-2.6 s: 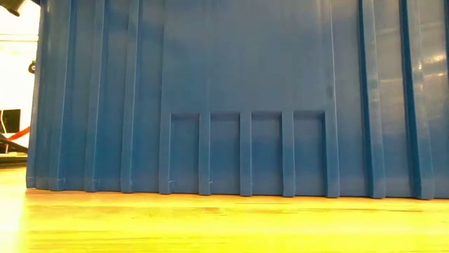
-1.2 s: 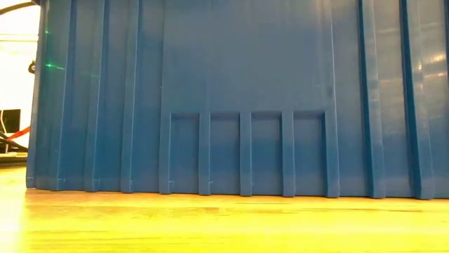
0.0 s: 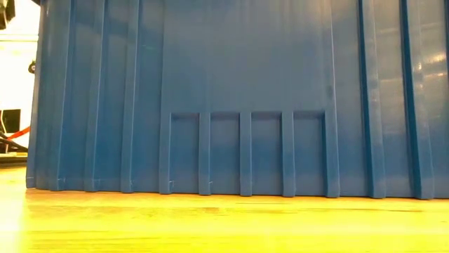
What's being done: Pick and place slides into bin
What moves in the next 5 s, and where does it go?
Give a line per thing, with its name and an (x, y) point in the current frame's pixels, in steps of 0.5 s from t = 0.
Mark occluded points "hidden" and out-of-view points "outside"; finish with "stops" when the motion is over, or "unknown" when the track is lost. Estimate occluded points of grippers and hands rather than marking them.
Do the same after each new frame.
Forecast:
blue plastic bin: (244, 94) (244, 94) (244, 94) (244, 94) (244, 94) (244, 94) (244, 94) (244, 94) (244, 94) (240, 94) (234, 95)

